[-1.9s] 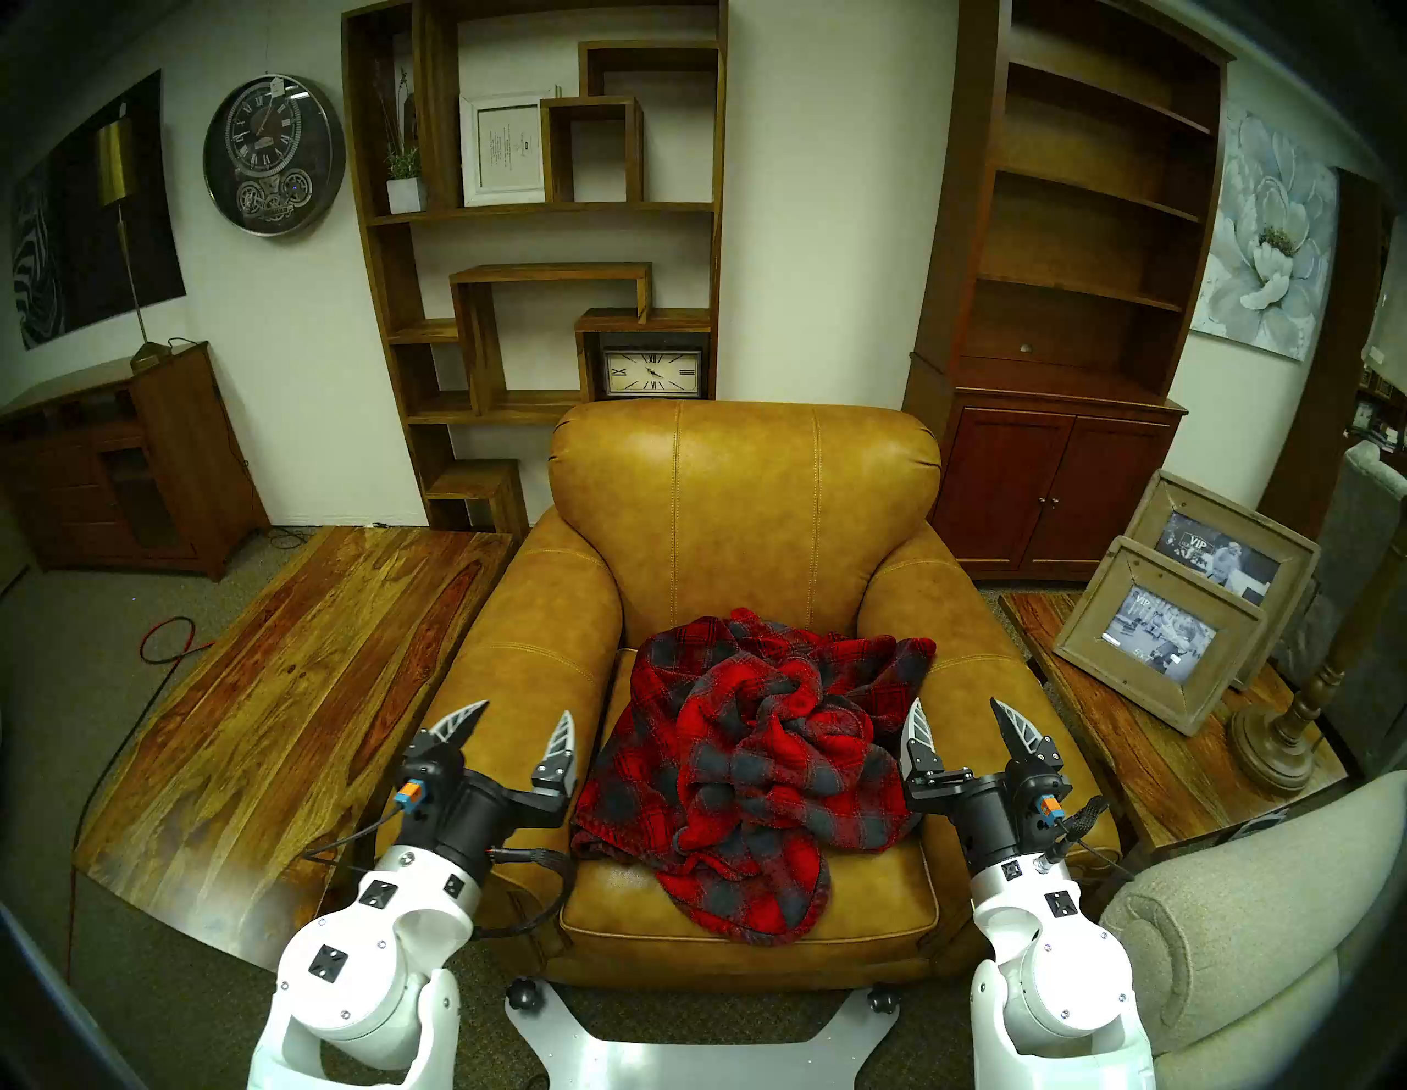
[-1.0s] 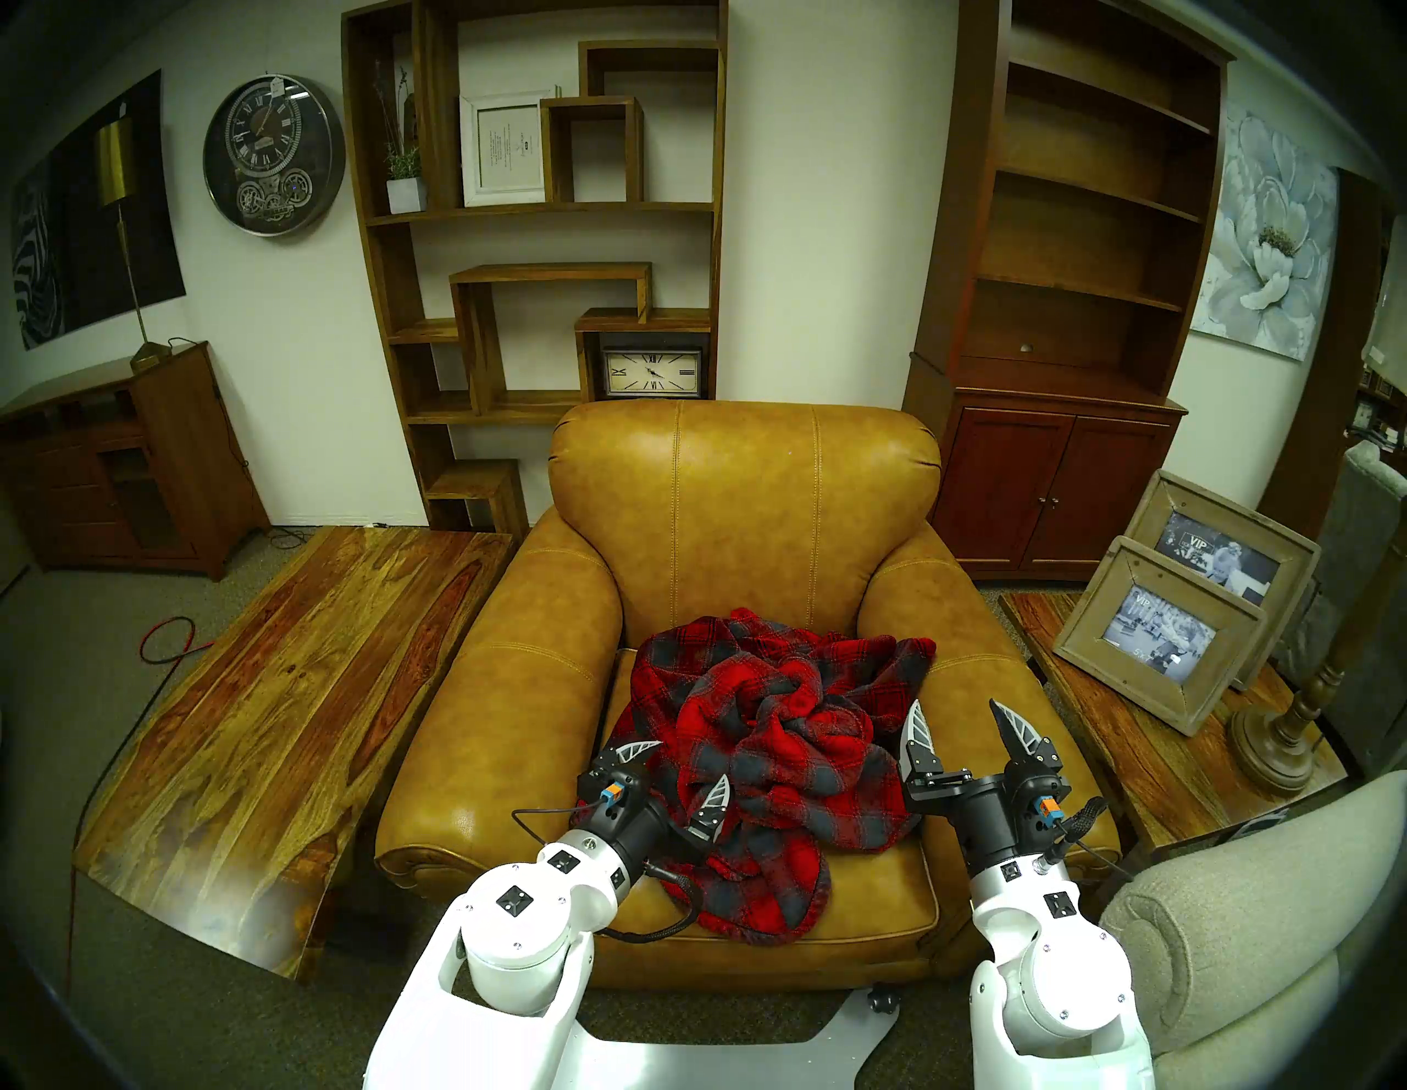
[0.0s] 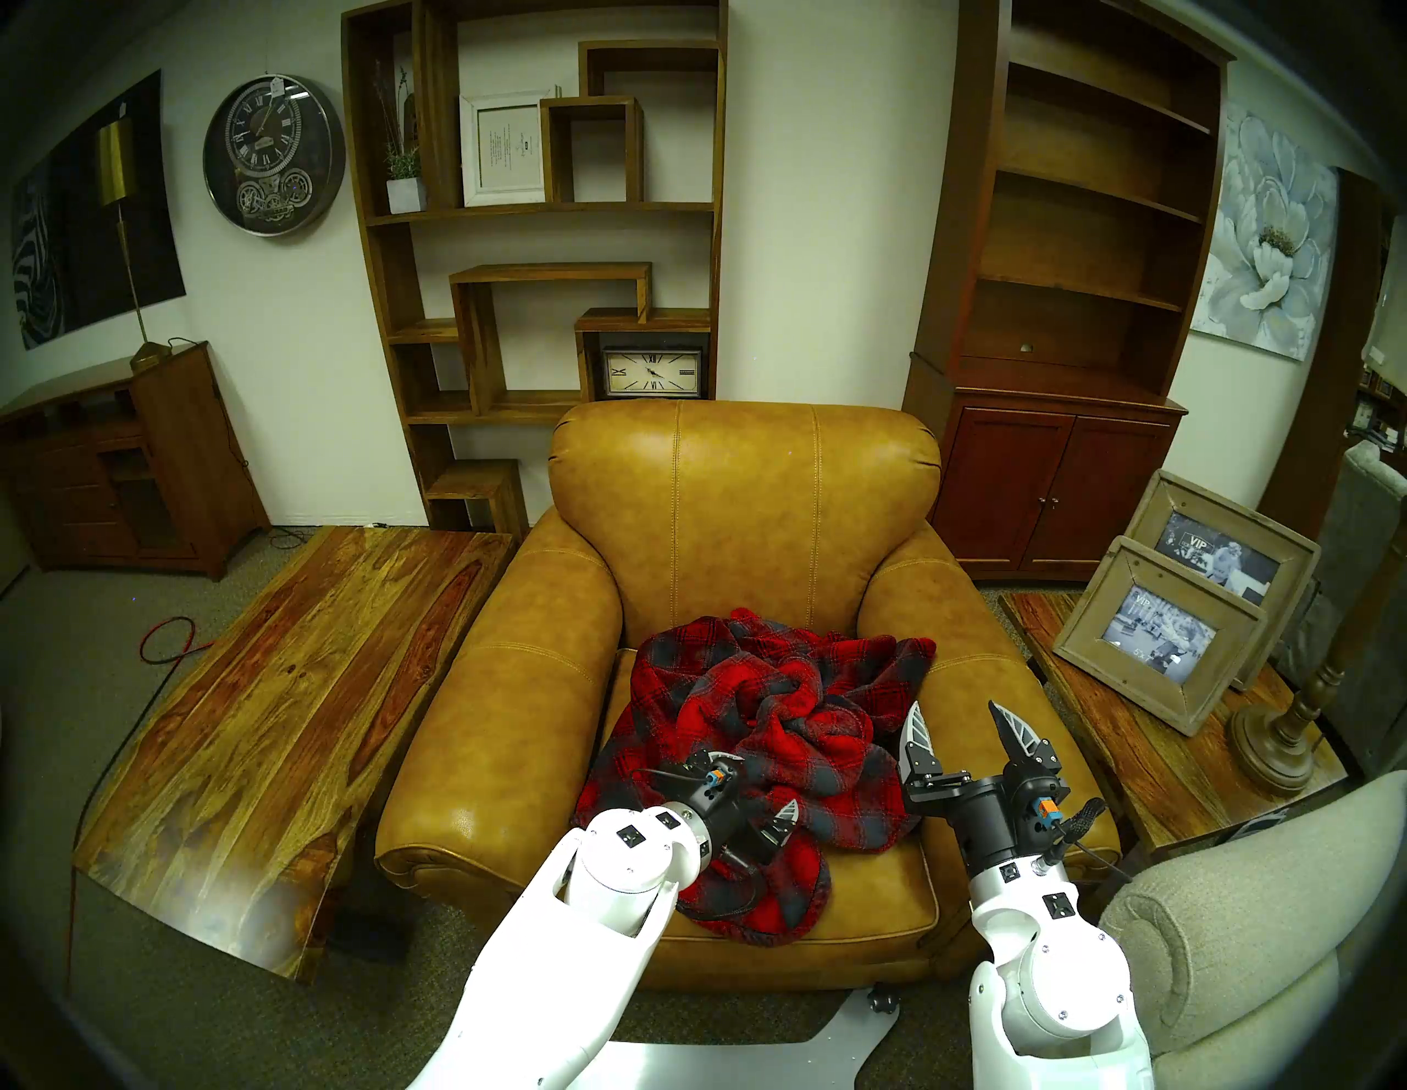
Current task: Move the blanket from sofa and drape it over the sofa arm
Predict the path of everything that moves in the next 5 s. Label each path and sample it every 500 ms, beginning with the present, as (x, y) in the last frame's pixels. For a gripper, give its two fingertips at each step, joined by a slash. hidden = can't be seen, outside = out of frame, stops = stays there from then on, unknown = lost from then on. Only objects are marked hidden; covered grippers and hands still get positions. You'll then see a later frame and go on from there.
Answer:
red and black plaid blanket: (752, 758) (752, 758) (752, 758) (750, 760) (743, 749) (706, 716) (668, 683) (641, 689) (613, 694) (587, 698) (570, 697)
robot's left gripper: (742, 756)/(793, 794) (747, 772)/(793, 810) (738, 773)/(779, 811) (739, 780)/(764, 806) (736, 720)/(739, 723) (668, 627)/(672, 629) (566, 572)/(570, 573) (484, 592)/(488, 593) (408, 629)/(412, 629) (385, 677)/(389, 677) (350, 678)/(354, 677)

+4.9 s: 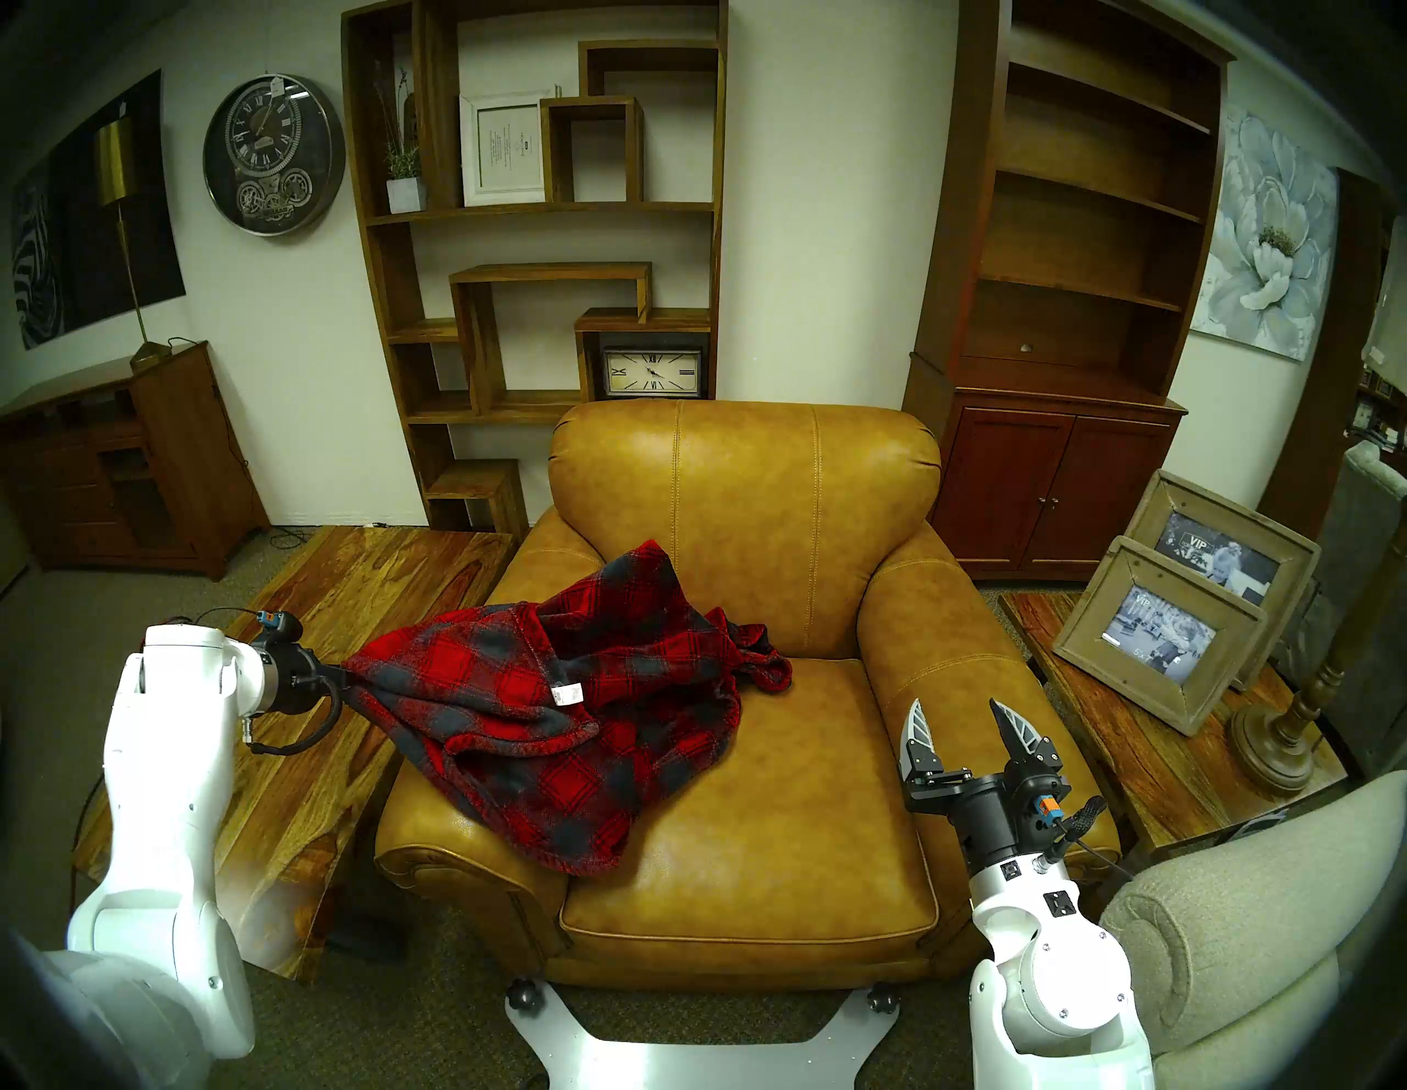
red and black plaid blanket: (572, 697) (562, 700) (550, 703) (536, 707) (527, 711) stops
robot's left gripper: (352, 683)/(355, 683) (329, 692)/(333, 691) (312, 714)/(316, 714) (286, 719)/(290, 719) (264, 716)/(268, 715) (267, 697)/(273, 696) (238, 642)/(287, 652) (251, 675)/(294, 682) (292, 629)/(327, 643) (444, 611)/(468, 641) (611, 619)/(625, 667)

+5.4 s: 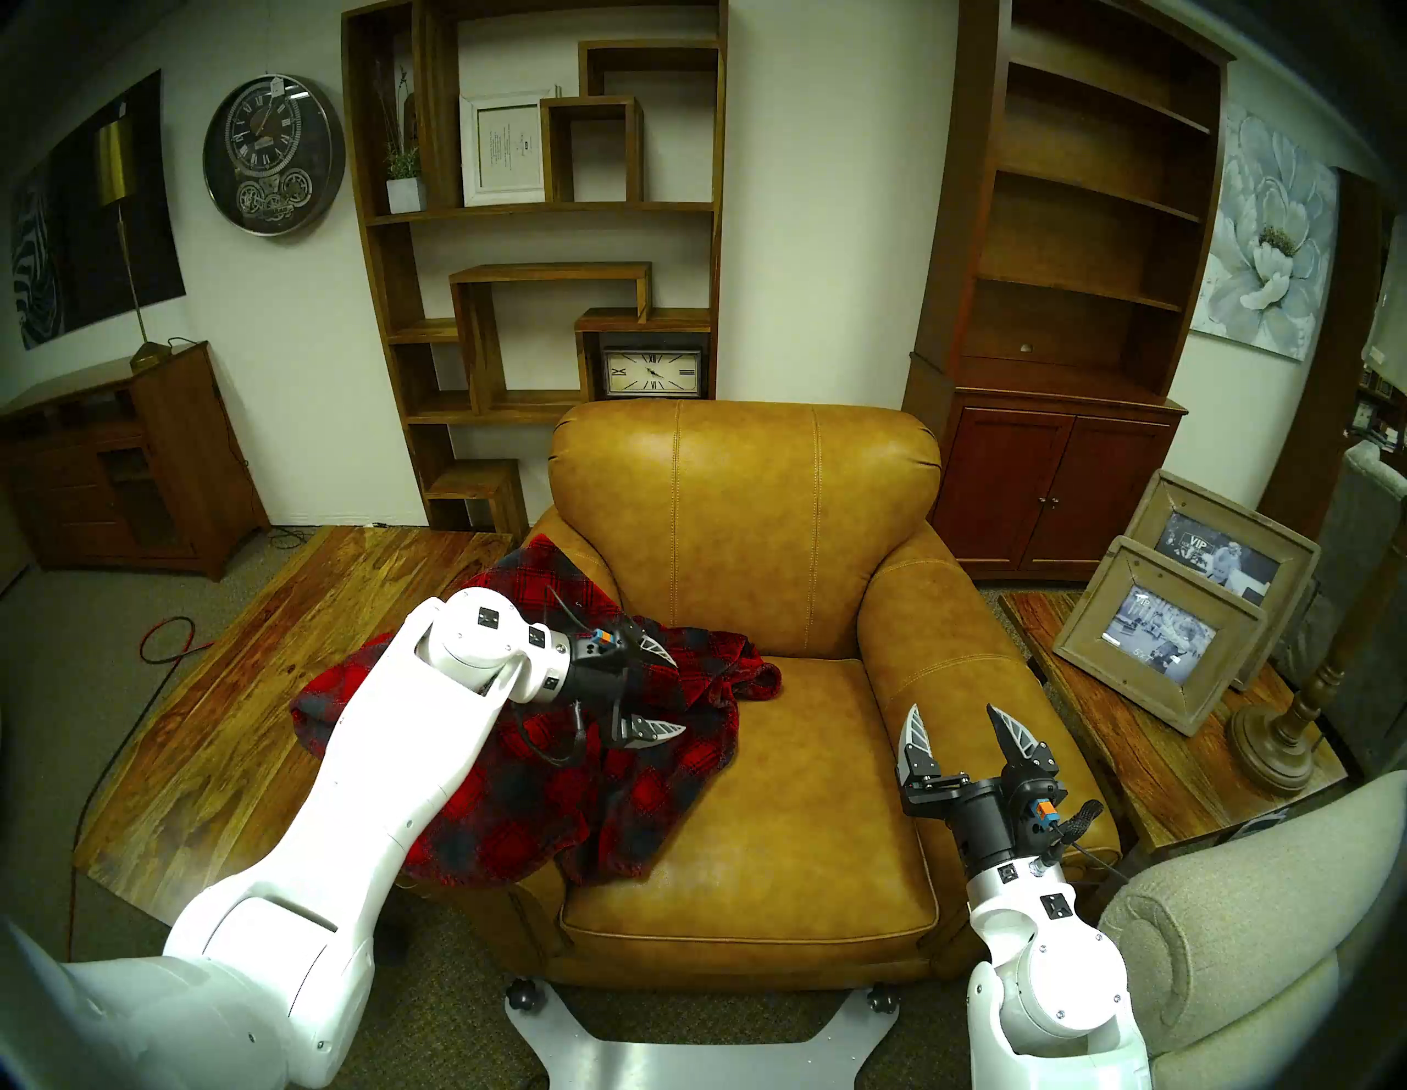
robot's left gripper: (674, 664)/(684, 721) (629, 667)/(633, 725) (612, 659)/(609, 713) (616, 647)/(609, 698) (590, 635)/(589, 641) (522, 603)/(522, 609) (498, 595)/(499, 601) (522, 563)/(535, 598) (533, 556)/(556, 602) (557, 589)/(577, 639) (596, 633)/(609, 689)

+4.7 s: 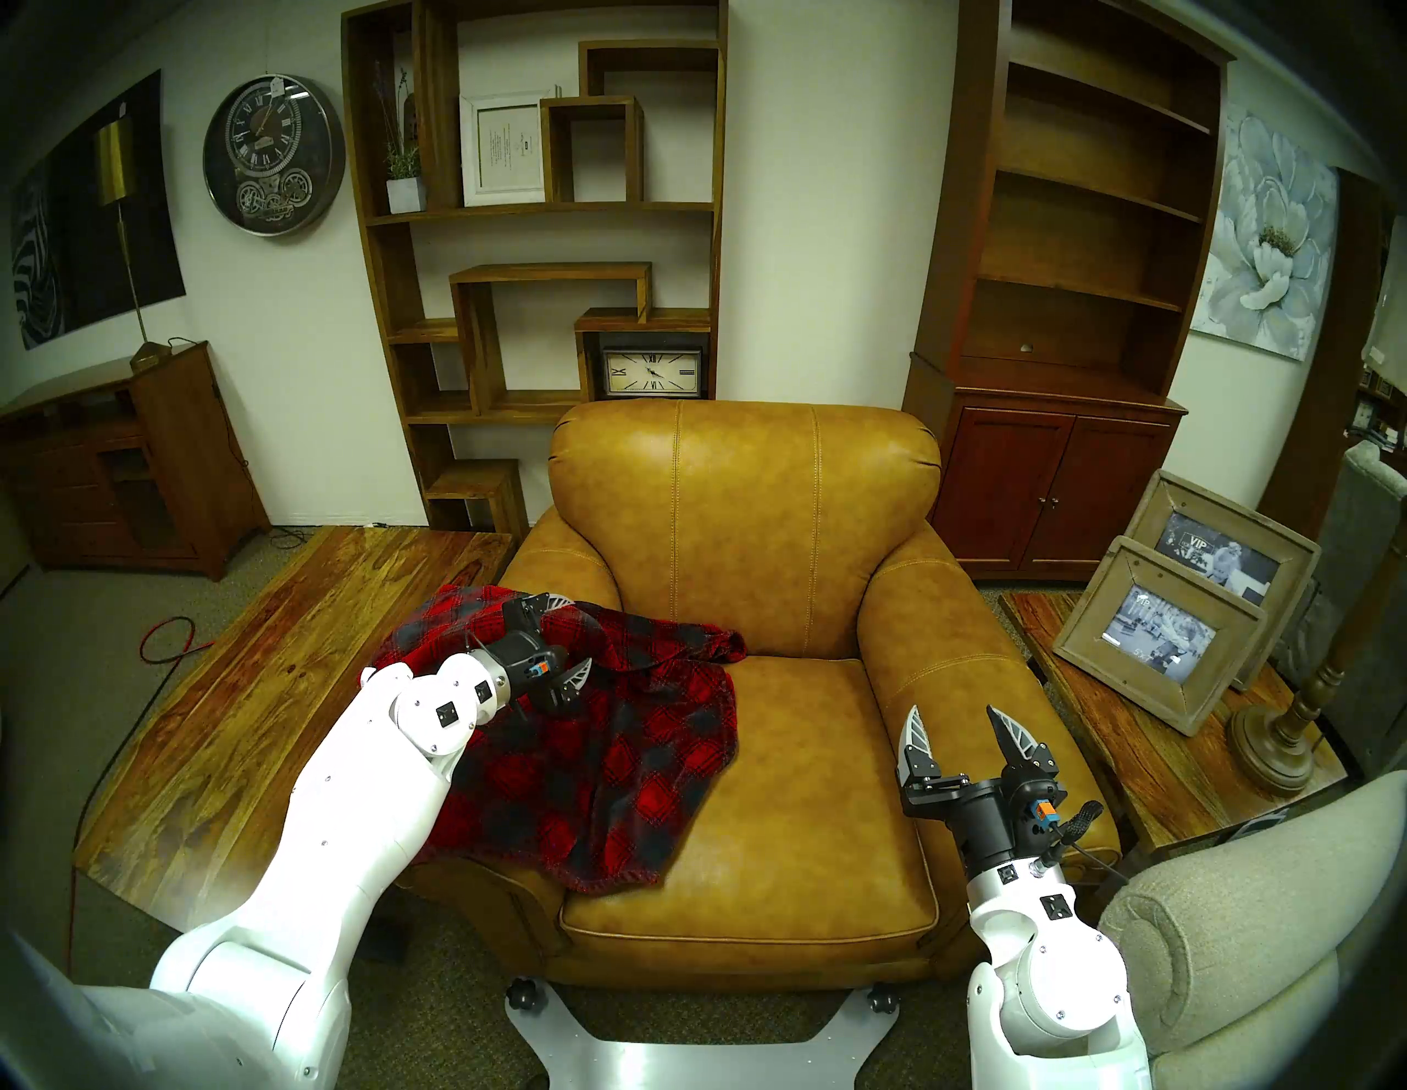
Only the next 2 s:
robot's left gripper: (568, 600)/(586, 652) (619, 668)/(629, 728) (610, 692)/(628, 754) (612, 730)/(639, 795) (575, 739)/(623, 792)

